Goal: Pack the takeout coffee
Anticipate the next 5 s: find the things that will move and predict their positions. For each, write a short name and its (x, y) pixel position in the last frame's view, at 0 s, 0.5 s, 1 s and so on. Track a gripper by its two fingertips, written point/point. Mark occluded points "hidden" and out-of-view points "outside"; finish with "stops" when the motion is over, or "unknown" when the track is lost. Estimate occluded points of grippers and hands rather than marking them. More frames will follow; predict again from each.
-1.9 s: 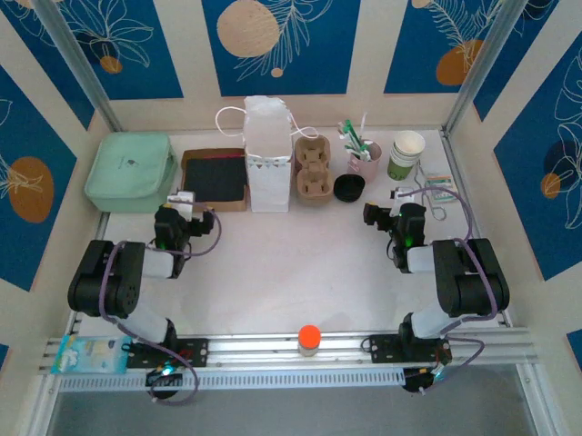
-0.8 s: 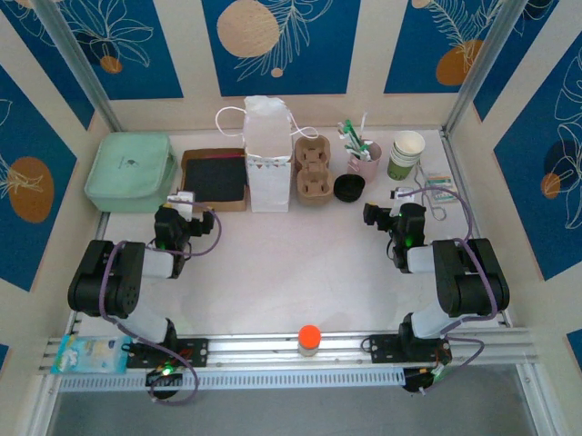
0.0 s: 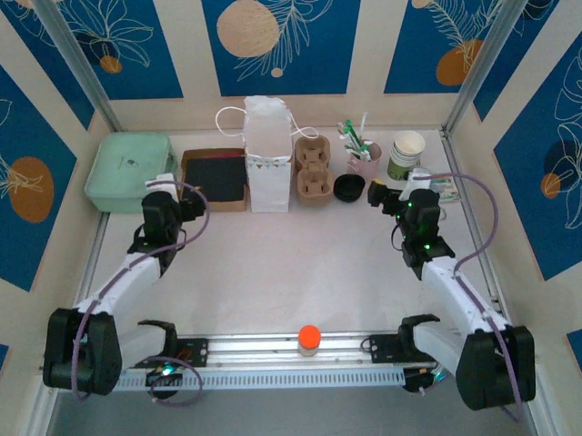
robot's left gripper: (162, 196)/(195, 190) (169, 214)/(199, 205) (221, 241)/(249, 243) (254, 227)/(281, 229) (262, 216)/(286, 214) (262, 208)/(285, 202) (266, 196)/(287, 190) (260, 211)/(281, 206) (246, 230)/(269, 230) (226, 243)/(250, 244) (217, 252)/(242, 253)
robot's right gripper: (380, 182)/(413, 186) (392, 175)/(424, 190) (390, 167)/(417, 180) (390, 178)/(419, 194) (400, 182)/(424, 200) (402, 180)/(422, 196) (404, 172)/(421, 187) (409, 164)/(426, 179) (412, 152)/(429, 167) (418, 143)/(433, 156) (420, 141)/(432, 151)

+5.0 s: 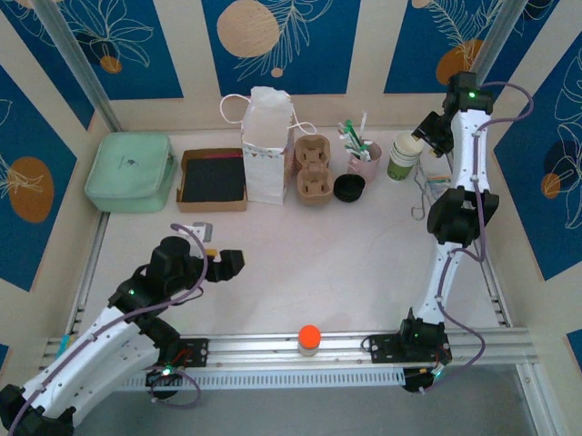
green paper cup: (407, 149) (407, 149) (407, 148) (405, 147) (405, 143) (409, 129) (413, 115) (394, 128) (370, 150) (344, 186) (324, 219)
robot's right gripper: (420, 141)/(432, 151) (417, 145)/(426, 153) (416, 149)/(423, 155) (418, 151)/(420, 152) (420, 148)/(420, 149) (430, 127)/(430, 127) (433, 120)/(434, 120) (410, 132)/(410, 133) (390, 153)/(391, 153) (359, 187)/(360, 187) (341, 217)/(341, 217)

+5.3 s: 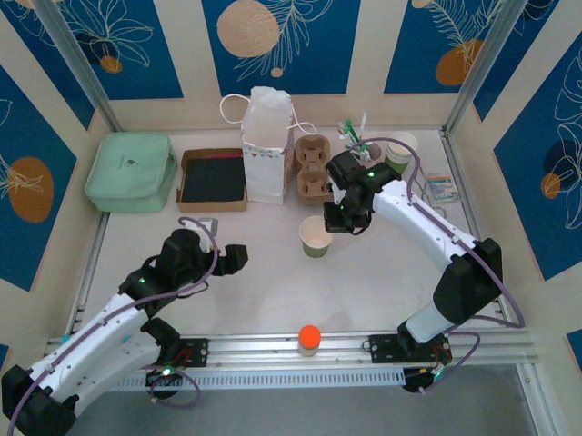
green paper cup: (316, 236) (311, 250) (306, 257) (305, 259) stops
robot's right gripper: (334, 230)/(335, 230) (329, 245)/(329, 245) (321, 250)/(323, 250) (318, 252)/(324, 251) (320, 252)/(333, 250) (351, 216)/(364, 220) (368, 195)/(379, 205) (363, 190)/(371, 198) (362, 184)/(368, 191) (360, 186)/(364, 190) (360, 187)/(361, 189)

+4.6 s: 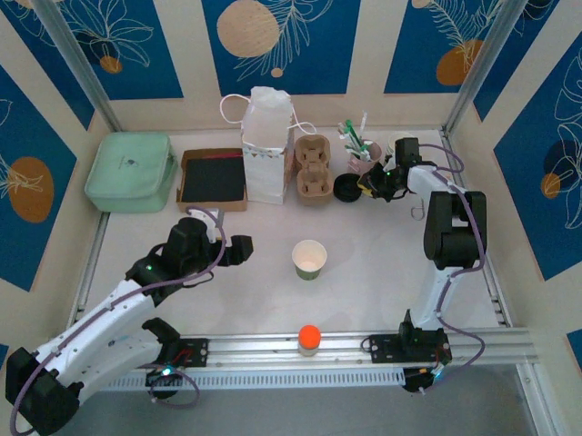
black cup lid: (348, 186) (347, 184) (341, 183) (333, 180) (318, 180) (302, 184) (293, 184) (284, 185) (280, 186) stops
robot's left gripper: (223, 240)/(250, 241) (221, 240)/(248, 240) (226, 236)/(252, 238) (246, 228)/(270, 229) (262, 213)/(279, 209) (269, 201)/(279, 192) (270, 197)/(275, 184) (268, 192)/(271, 180) (266, 188)/(267, 178) (265, 184)/(266, 178) (265, 182)/(265, 179)
robot's right gripper: (360, 186)/(363, 189) (360, 185)/(361, 187) (360, 183)/(361, 184) (349, 177)/(351, 177) (333, 178)/(334, 177) (314, 184)/(315, 183) (299, 184)/(299, 184) (290, 189)/(290, 188) (284, 193)/(284, 192) stops

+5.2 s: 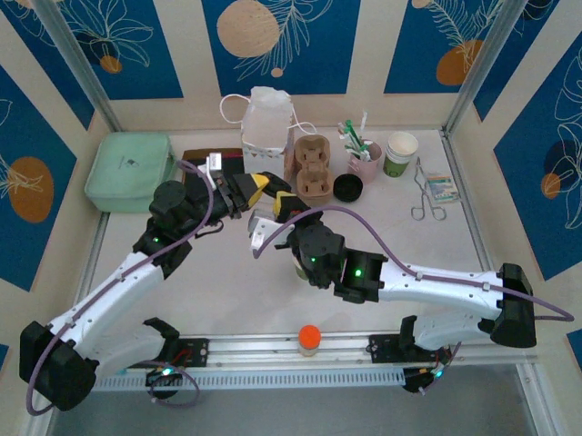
black cup lid: (275, 185) (271, 190) (274, 189) (289, 185) (294, 192) (293, 195) (292, 198) (291, 198) (290, 199) (289, 199) (295, 202)
robot's left gripper: (265, 182)/(265, 179) (266, 186)/(266, 185) (269, 185)/(269, 184) (282, 182)/(281, 182) (286, 190)/(285, 189) (287, 196)/(286, 196) (285, 198)/(284, 197) (285, 198)/(284, 198) (284, 198)/(283, 198) (286, 200)/(282, 198) (289, 201)/(279, 197)
robot's right gripper: (281, 196)/(281, 196) (278, 212)/(284, 199) (339, 176)/(364, 161) (319, 210)/(336, 201) (302, 211)/(326, 193) (291, 209)/(315, 187) (291, 208)/(313, 187) (289, 209)/(308, 190) (288, 210)/(304, 192) (288, 209)/(303, 193) (292, 212)/(308, 196)

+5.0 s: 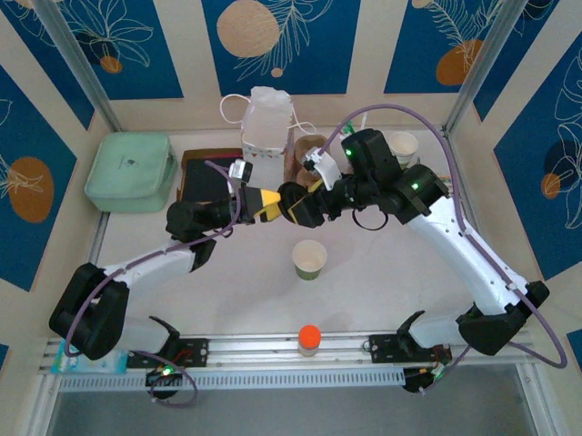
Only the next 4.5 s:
black cup lid: (295, 202) (311, 206) (315, 227) (311, 236) (308, 247) (307, 252) (307, 253) stops
robot's left gripper: (289, 201)/(279, 197) (275, 209)/(275, 205) (255, 218)/(267, 215) (253, 221)/(265, 218) (252, 223)/(264, 220) stops
robot's right gripper: (292, 212)/(308, 196) (308, 216)/(327, 201) (311, 234)/(331, 221) (307, 241)/(327, 229) (304, 252)/(324, 240) (303, 257)/(323, 246) stops

